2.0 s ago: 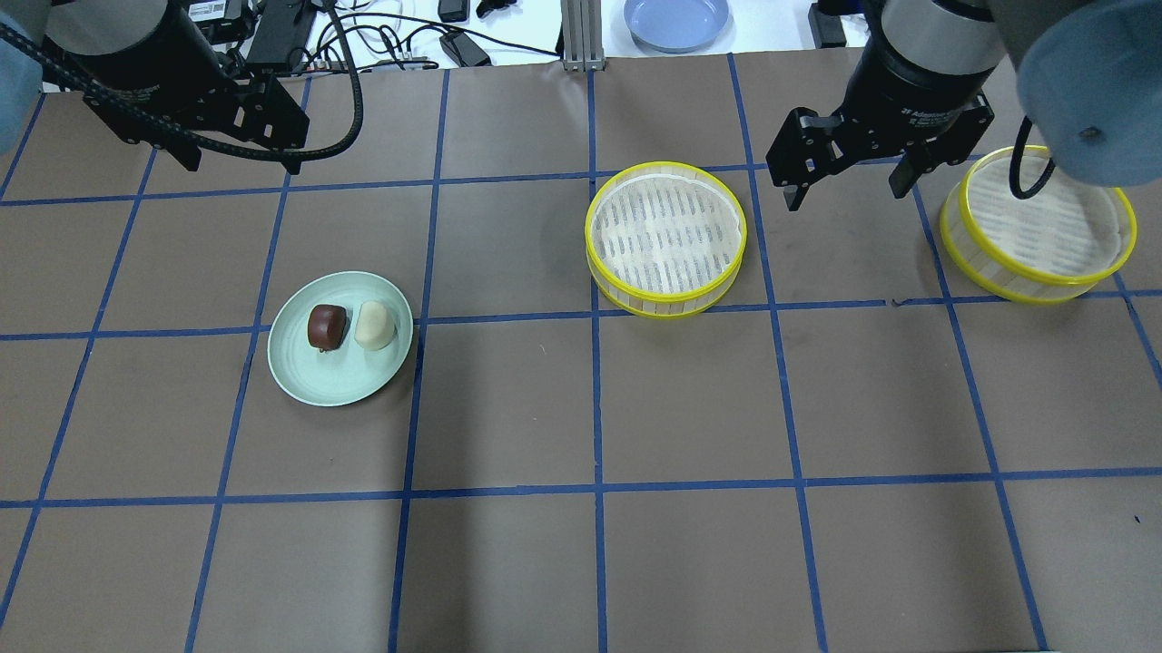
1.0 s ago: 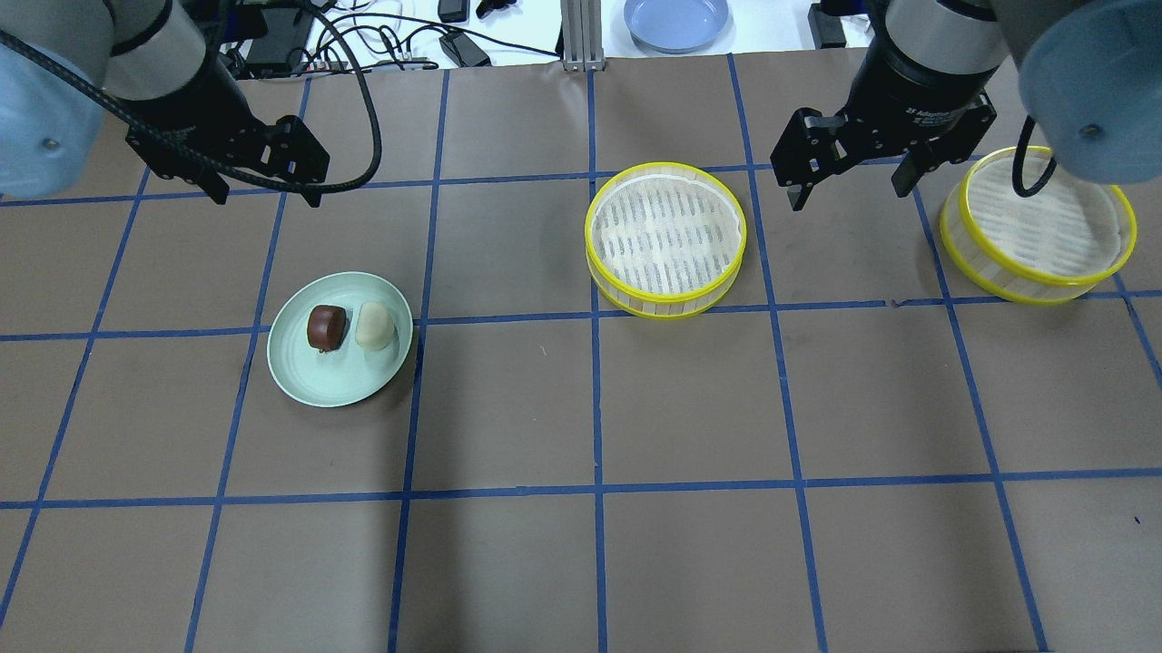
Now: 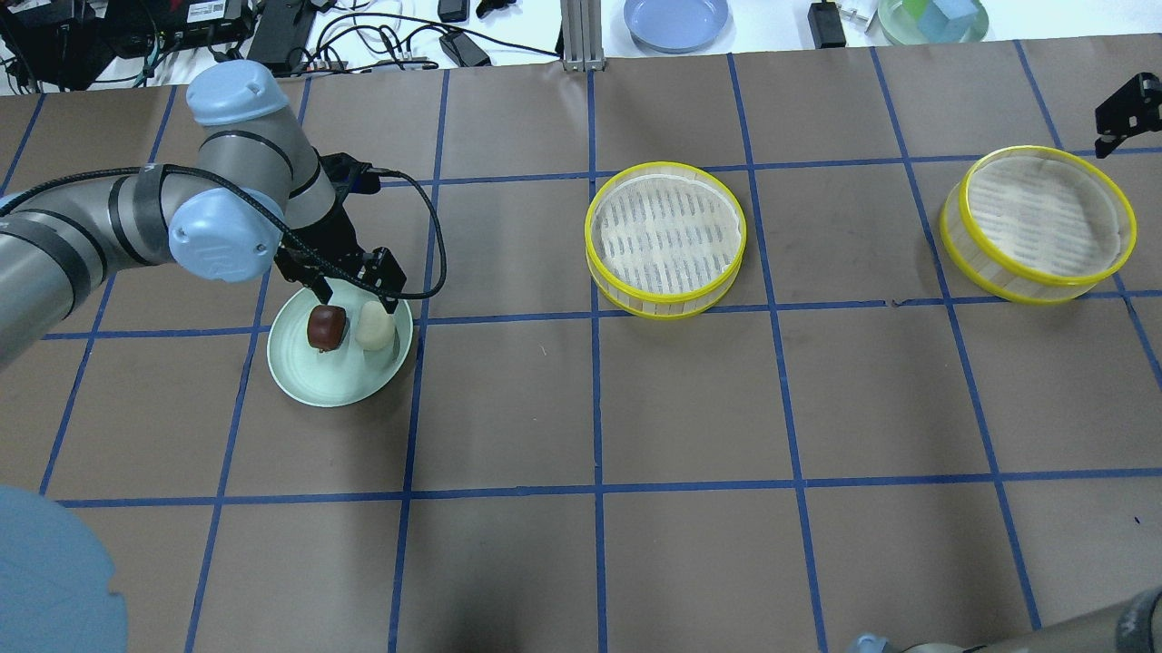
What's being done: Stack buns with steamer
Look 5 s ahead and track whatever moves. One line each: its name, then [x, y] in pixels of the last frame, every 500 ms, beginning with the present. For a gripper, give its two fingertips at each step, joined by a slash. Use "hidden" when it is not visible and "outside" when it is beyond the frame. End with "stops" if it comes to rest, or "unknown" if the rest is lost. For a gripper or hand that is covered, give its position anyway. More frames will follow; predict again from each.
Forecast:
white bun: [374, 325] [372, 328] [371, 324] [379, 248] [475, 222] [569, 209] [622, 226] [637, 239] [651, 250] stops
yellow-rimmed steamer basket: [1037, 223] [1037, 223] [1037, 223] [1037, 223] [1037, 223] [1036, 225] [1033, 232] [1035, 211] [966, 176] [891, 165] [822, 164]
robot's left gripper: [332, 300]/[392, 307] [351, 330]/[406, 338] [368, 330]/[390, 333] [380, 256]/[388, 256] [470, 210]/[475, 209] [586, 220]/[592, 218] [627, 235]/[634, 233] [606, 248]/[654, 225] [598, 240]/[655, 213] [505, 193]/[566, 172] [338, 191]/[405, 191]
robot's right gripper: [1103, 149]/outside [1106, 181]/outside [1095, 197]/outside [1089, 204]/[1152, 196] [1095, 211]/[1146, 199] [1101, 217]/[1118, 212] [1111, 209]/[1117, 207] [1109, 194]/[1116, 194] [1051, 165]/[1057, 165] [983, 161]/[990, 161] [905, 165]/[912, 166]

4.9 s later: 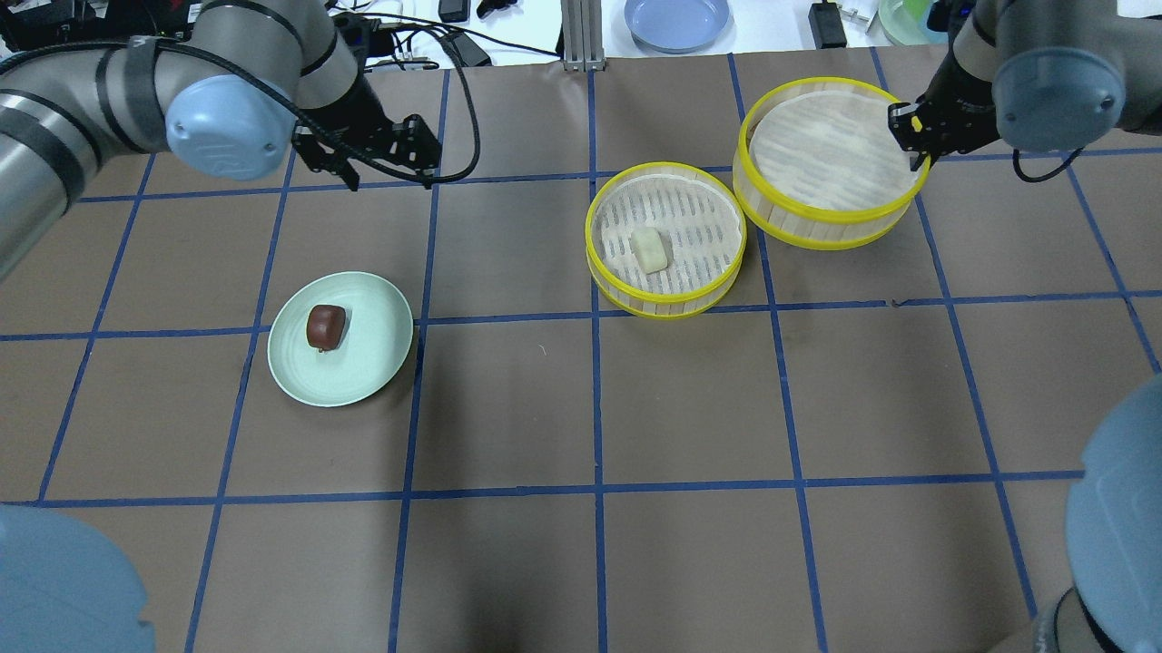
brown bun: [327, 326] [327, 326] [327, 326] [327, 327] [327, 327] [323, 303] [312, 265] [319, 247] [346, 225] [430, 212] [524, 200]
yellow-rimmed steamer basket: [832, 161] [776, 174] [721, 187] [676, 205] [671, 203] [668, 205] [665, 207] [666, 212] stops
robot's left gripper: [364, 188]/[431, 185] [278, 236]/[338, 247] [299, 287]/[353, 299] [311, 315]/[364, 323] [323, 328]/[361, 329] [327, 301]/[339, 301] [315, 260]/[323, 259] [323, 245]/[330, 243] [345, 226]/[352, 224] [409, 194]/[415, 190] [529, 171]/[535, 165]
robot's right gripper: [917, 164]/[924, 164] [847, 175]/[854, 176] [785, 205]/[791, 206] [758, 226]/[764, 227] [754, 224]/[760, 226] [746, 228]/[752, 230] [744, 229]/[751, 231] [745, 236]/[752, 238] [746, 236]/[753, 239] [728, 213]/[780, 228] [765, 175]/[844, 196]

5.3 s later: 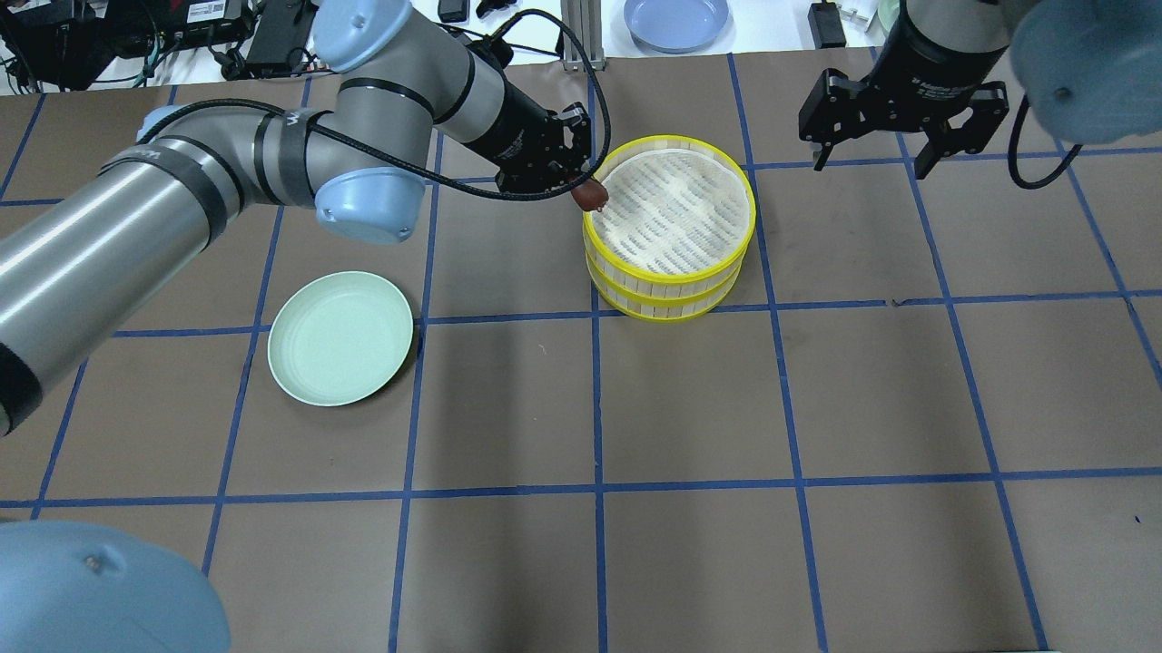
brown bun: [588, 192] [616, 208] stops
robot's left gripper: [581, 185]/[587, 179] [594, 218]/[635, 183] [581, 206]/[634, 161] [486, 180]/[546, 152] [340, 188]/[411, 186] [258, 206]/[343, 210] [237, 208]/[325, 214] [236, 209]/[326, 214] [237, 213]/[327, 216] [241, 216]/[331, 219] [244, 221]/[333, 224]

